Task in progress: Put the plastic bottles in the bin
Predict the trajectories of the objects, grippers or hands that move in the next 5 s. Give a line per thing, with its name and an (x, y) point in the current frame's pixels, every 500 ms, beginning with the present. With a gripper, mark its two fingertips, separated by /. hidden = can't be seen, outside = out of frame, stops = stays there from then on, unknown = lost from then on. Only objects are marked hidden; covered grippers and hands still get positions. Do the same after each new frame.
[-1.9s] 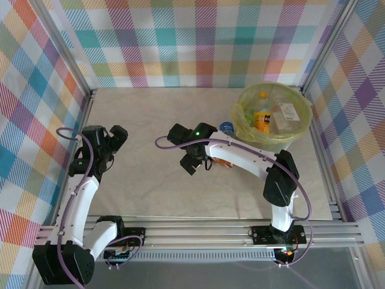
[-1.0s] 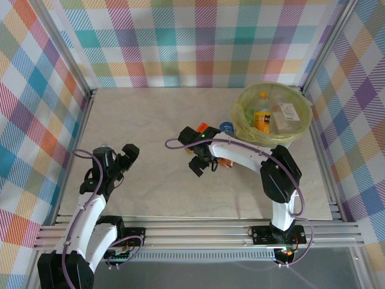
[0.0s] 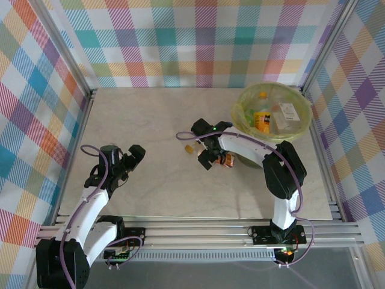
brown-label bottle: (218, 158) (217, 161) (216, 164) (219, 147) (224, 125) (229, 107) (238, 107) (247, 107) (249, 109) (249, 110) (252, 112)
robot's left gripper: (130, 166)/(142, 151) (131, 167)/(143, 152) (131, 167)/(143, 152) (132, 166)/(143, 151) (132, 167)/(144, 152) (135, 168)/(148, 153) (137, 167)/(150, 153) stops
robot's right gripper: (209, 163)/(224, 149) (208, 168)/(222, 154) (207, 172)/(220, 158) (208, 174)/(217, 167) (207, 157)/(218, 151) (230, 118)/(243, 116) (248, 104)/(261, 104) (244, 110)/(261, 111) (244, 113)/(262, 113) (246, 95)/(263, 96) (250, 96)/(263, 96)

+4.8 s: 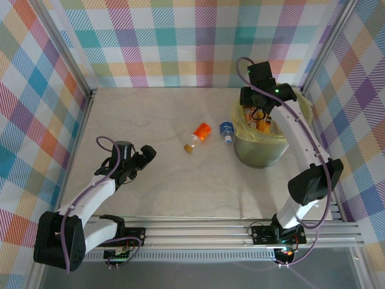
orange-label bottle: (200, 135) (200, 135) (200, 135) (200, 135) (200, 135) (200, 135) (199, 135) (197, 135) (189, 126) (190, 123) (194, 126)
robot's left gripper: (139, 166)/(153, 153) (139, 166)/(153, 153) (139, 166)/(152, 152) (138, 157)/(153, 145) (154, 143)/(174, 139) (178, 133)/(198, 137) (187, 134)/(204, 139) (190, 138)/(201, 141) (184, 131)/(195, 134) (188, 128)/(197, 132) (197, 127)/(204, 133)
robot's right gripper: (247, 96)/(262, 97) (257, 95)/(267, 95) (256, 102)/(263, 103) (250, 103)/(269, 104) (249, 106)/(275, 108) (253, 117)/(278, 120) (253, 119)/(278, 123) (252, 121)/(277, 125) (240, 123)/(260, 127) (219, 123)/(233, 125) (199, 127)/(213, 126)

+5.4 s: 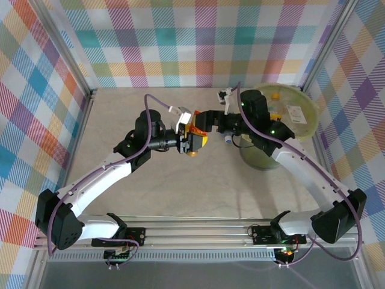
orange-label bottle: (197, 128) (202, 128) (244, 110) (278, 110) (284, 117) (282, 119) (280, 120) (282, 123) (284, 126) (286, 129) (288, 128)
robot's left gripper: (201, 131)/(207, 138) (200, 130)/(210, 140) (191, 123)/(203, 136) (188, 123)/(202, 135) (188, 123)/(203, 134) (189, 125)/(203, 135) (188, 125)/(203, 134) (189, 125)/(204, 135) (189, 126)/(204, 135) (188, 125)/(204, 133) (187, 117)/(207, 117)
robot's right gripper: (193, 120)/(207, 119) (196, 118)/(205, 118) (238, 91)/(251, 92) (287, 89)/(302, 95) (285, 103)/(296, 112) (286, 107)/(301, 120) (291, 102)/(312, 115) (290, 103)/(315, 112) (296, 113)/(322, 122) (293, 113)/(320, 121) (286, 102)/(313, 110)

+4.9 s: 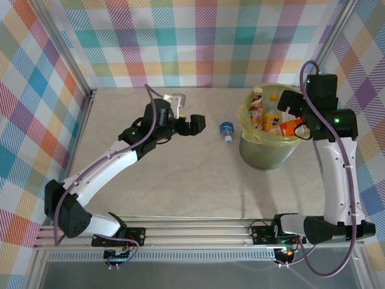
blue-label water bottle: (226, 128) (226, 128) (226, 128) (224, 128) (220, 129) (213, 123) (202, 103) (201, 116) (205, 121) (209, 123) (224, 119)
robot's left gripper: (184, 117)/(204, 119) (200, 123)/(218, 120) (212, 123)/(230, 118) (215, 128)/(232, 122) (216, 129)/(227, 126) (205, 127)/(215, 125) (197, 98)/(208, 101) (201, 109)/(208, 117) (208, 116)/(213, 125) (210, 119)/(215, 129) (207, 114)/(217, 132)
robot's right gripper: (288, 99)/(316, 108) (284, 106)/(311, 114) (281, 111)/(307, 120) (279, 112)/(304, 120) (277, 112)/(303, 120) (275, 112)/(300, 120) (259, 110)/(279, 117) (232, 112)/(247, 115) (206, 115)/(222, 116) (202, 114)/(213, 114) (215, 109)/(226, 110)

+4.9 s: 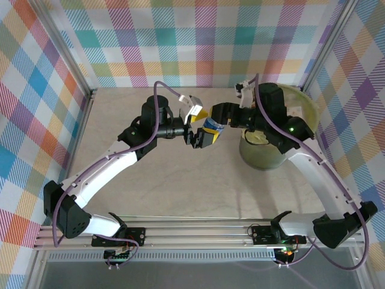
blue-label water bottle: (217, 120) (256, 111) (280, 108) (282, 111) (284, 111) (285, 112) (285, 112) (285, 112) (285, 112) (285, 112) (280, 108)
robot's left gripper: (208, 116)/(218, 133) (195, 112)/(208, 129) (191, 112)/(206, 126) (190, 112)/(206, 125) (191, 113)/(207, 125) (189, 112)/(206, 123) (180, 111)/(200, 118) (162, 116)/(184, 118) (141, 124)/(163, 121) (134, 130)/(156, 125) (133, 135)/(154, 128)
robot's right gripper: (211, 111)/(221, 112) (260, 97)/(271, 103) (289, 94)/(299, 104) (285, 97)/(296, 110) (287, 97)/(303, 113) (294, 97)/(317, 113) (299, 112)/(323, 127) (299, 151)/(324, 167) (295, 169)/(317, 187) (301, 163)/(317, 182) (294, 149)/(308, 163)

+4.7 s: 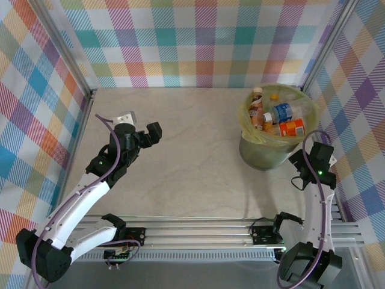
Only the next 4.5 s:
brown-label bottle: (256, 110) (248, 104) (240, 98) (232, 92) (232, 92) (230, 90) (228, 88) stops
orange-label bottle: (288, 128) (278, 122) (268, 116) (259, 110) (259, 110) (257, 108) (254, 105) stops
blue-label water bottle: (285, 112) (276, 106) (267, 100) (259, 95) (259, 95) (257, 93) (254, 90) stops
bin with yellow liner: (275, 126) (266, 120) (258, 115) (250, 110) (250, 110) (248, 108) (246, 106) stops
robot's left gripper: (133, 131)/(155, 125) (131, 137)/(151, 129) (115, 142)/(135, 131) (107, 147)/(127, 138) (111, 144)/(133, 139) (118, 146)/(138, 142) (123, 145)/(142, 143) stops
robot's right gripper: (299, 158)/(313, 175) (290, 145)/(305, 158) (281, 139)/(299, 150) (268, 137)/(287, 143) (264, 142)/(283, 145) (261, 140)/(280, 141) (258, 140)/(277, 140) stops

